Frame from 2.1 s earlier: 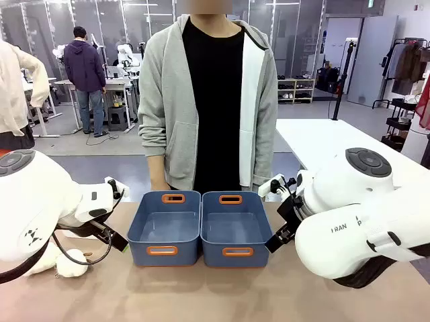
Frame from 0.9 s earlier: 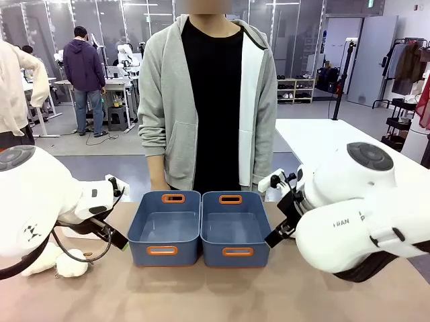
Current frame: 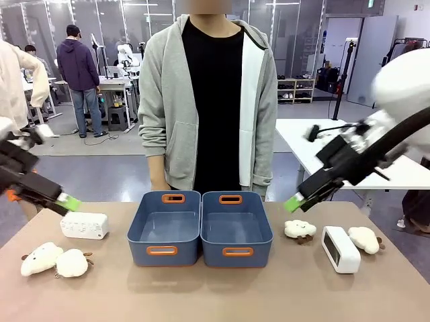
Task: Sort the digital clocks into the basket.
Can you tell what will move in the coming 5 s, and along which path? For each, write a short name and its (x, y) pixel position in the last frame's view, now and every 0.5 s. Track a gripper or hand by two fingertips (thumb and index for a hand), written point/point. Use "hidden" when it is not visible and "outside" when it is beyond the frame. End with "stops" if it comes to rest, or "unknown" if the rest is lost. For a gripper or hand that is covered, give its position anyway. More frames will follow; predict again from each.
white cloud plush toy: (41, 259) (41, 259) (41, 259) (41, 259) (41, 259) (41, 259) (40, 239) (149, 230) (177, 229) stops
hand on the left: (170, 199)/(165, 207) (170, 199)/(165, 207) (169, 198)/(164, 206) (154, 191)/(148, 199) (99, 184)/(89, 195) (67, 235)/(34, 252) (64, 229)/(37, 243) (161, 231)/(142, 238) (188, 233)/(167, 240) (190, 187)/(183, 197) (181, 195)/(175, 203)
hand on the right: outside outside (259, 205)/(261, 212) (259, 207)/(262, 213) outside (257, 198)/(260, 205) (252, 196)/(255, 203) (250, 196)/(252, 203) (248, 194)/(251, 201) (249, 191)/(252, 199) (255, 195)/(260, 202)
robot's left gripper: (74, 206)/(66, 211) outside outside outside stops
robot's right gripper: (303, 207)/(293, 203) (385, 196)/(391, 174) outside outside outside outside outside outside (413, 223)/(385, 211) (381, 246)/(346, 238) (368, 250)/(334, 244)

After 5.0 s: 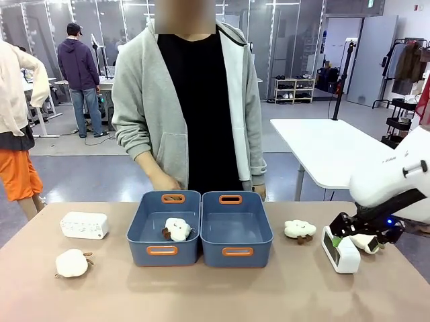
white digital clock: (341, 250) (341, 250) (339, 246) (335, 225) (297, 209) (255, 216) (248, 227) (242, 236) (236, 237) stops
white cloud plush toy: (300, 230) (300, 230) (300, 230) (300, 230) (300, 230) (300, 230) (300, 230) (300, 230) hidden (184, 187) (156, 227)
hand on the left: (181, 195)/(175, 203) (177, 196)/(171, 205) (194, 192)/(188, 200) (201, 192)/(196, 199) (197, 193)/(192, 201) (189, 195)/(184, 202) (188, 193)/(183, 201) (186, 192)/(181, 200) (184, 190)/(178, 199) (178, 189)/(172, 197) (170, 186)/(166, 193)
hand on the right: (255, 195)/(260, 202) (263, 199)/(266, 205) (276, 201)/(280, 208) (284, 202)/(287, 209) outside outside outside (284, 216)/(298, 224) (262, 198)/(269, 205) (179, 182)/(179, 193) (158, 205)/(152, 220)
robot's right gripper: (368, 250)/(334, 244) (348, 255)/(329, 252) (337, 252)/(334, 252) (342, 232)/(325, 228) (299, 213)/(283, 212) (260, 218)/(245, 219) (255, 223)/(236, 224) (260, 222)/(235, 223) stops

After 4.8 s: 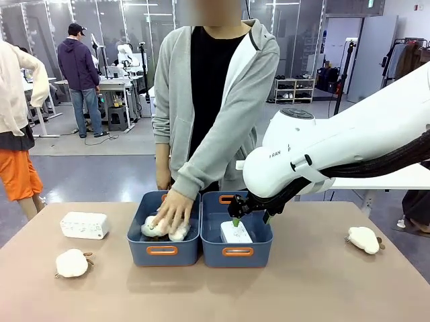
white cloud plush toy: (73, 263) (73, 263) (73, 263) (73, 263) (73, 263) (73, 263) (73, 263) (73, 263) (73, 263) (91, 256) (123, 244)
hand on the left: (170, 186)/(165, 193) (170, 187)/(166, 195) (187, 195)/(182, 202) (198, 197)/(193, 204) (177, 197)/(171, 203) (176, 195)/(170, 202) (185, 190)/(179, 198) (123, 186)/(103, 197) (83, 220)/(52, 233) (93, 230)/(61, 243) (131, 220)/(103, 231)
hand on the right: (159, 210)/(153, 225) (155, 197)/(150, 212) (247, 183)/(249, 191) (275, 190)/(278, 196) (255, 193)/(261, 201) (257, 195)/(263, 202) (264, 201)/(270, 207) (265, 203)/(270, 209) (262, 199)/(267, 205) stops
robot's right gripper: (262, 222)/(235, 223) (263, 210)/(236, 206) (315, 199)/(292, 177) (398, 203)/(394, 170) (408, 200)/(417, 167) stops

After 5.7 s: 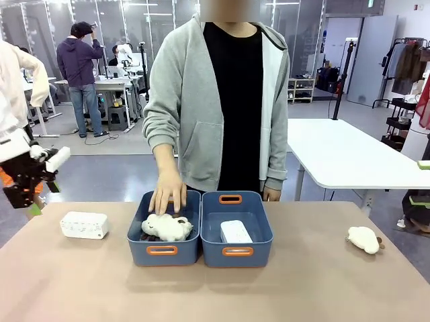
white digital clock: (85, 225) (85, 225) (85, 225) (85, 225) (85, 225) (79, 218) (73, 211) (37, 202) (3, 193) (11, 184) (77, 171)
white cloud plush toy: (167, 228) (156, 242) stops
white cloud plush toy: (365, 240) (365, 240) (365, 240) (365, 240) (365, 240) (314, 219) (264, 199) (209, 206) (173, 220) stops
hand on the left: (184, 205)/(162, 215) (191, 187)/(183, 194) (165, 197)/(159, 203) (176, 195)/(170, 202) (187, 193)/(181, 201) (186, 192)/(180, 200) (185, 190)/(179, 199) (180, 188)/(175, 198) (174, 191)/(169, 199) (170, 197)/(165, 203) (169, 199)/(163, 206)
hand on the right: (264, 199)/(270, 205) (261, 202)/(266, 208) (255, 196)/(263, 203) (288, 197)/(298, 203) (320, 198)/(333, 203) (284, 190)/(296, 201) (248, 183)/(260, 200) (202, 195)/(204, 210) (199, 197)/(197, 208) (259, 174)/(265, 183) (261, 183)/(263, 190)
robot's left gripper: (37, 214)/(57, 193) (62, 219)/(79, 201) (67, 219)/(83, 201) (76, 227)/(91, 209) (79, 235)/(91, 218) (82, 234)/(89, 223) (81, 231)/(87, 222) (44, 197)/(51, 188) outside outside (90, 178)/(99, 166)

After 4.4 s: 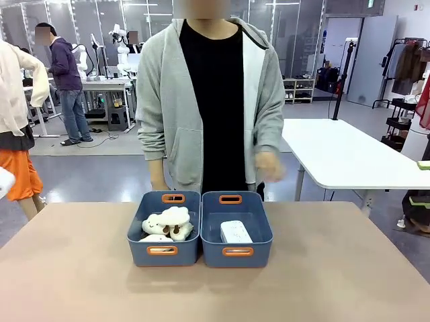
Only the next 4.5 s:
white digital clock: (0, 188) (56, 169) (161, 181) (224, 192) (236, 205) (233, 213) (232, 217) stops
hand on the left: (171, 196)/(165, 203) (169, 199)/(163, 206) (169, 199)/(163, 206) (177, 196)/(172, 203) (188, 191)/(182, 199) (189, 190)/(184, 198) (170, 193)/(165, 200) (152, 198)/(145, 204) (157, 197)/(150, 203) (182, 197)/(176, 203)
hand on the right: (259, 172)/(266, 181) (260, 182)/(262, 189) (263, 187)/(266, 193) (265, 197)/(268, 203) (272, 198)/(275, 203) (273, 198)/(276, 202) (263, 199)/(266, 205) (252, 198)/(255, 205) (256, 199)/(259, 206) (265, 202)/(270, 207)
robot's left gripper: outside (66, 180)/(77, 168) (167, 195)/(172, 183) (222, 202)/(223, 191) (238, 215)/(238, 205) (233, 222)/(232, 209) (232, 220)/(230, 204) (232, 220)/(230, 204) (232, 220)/(230, 204) (225, 203)/(222, 193)

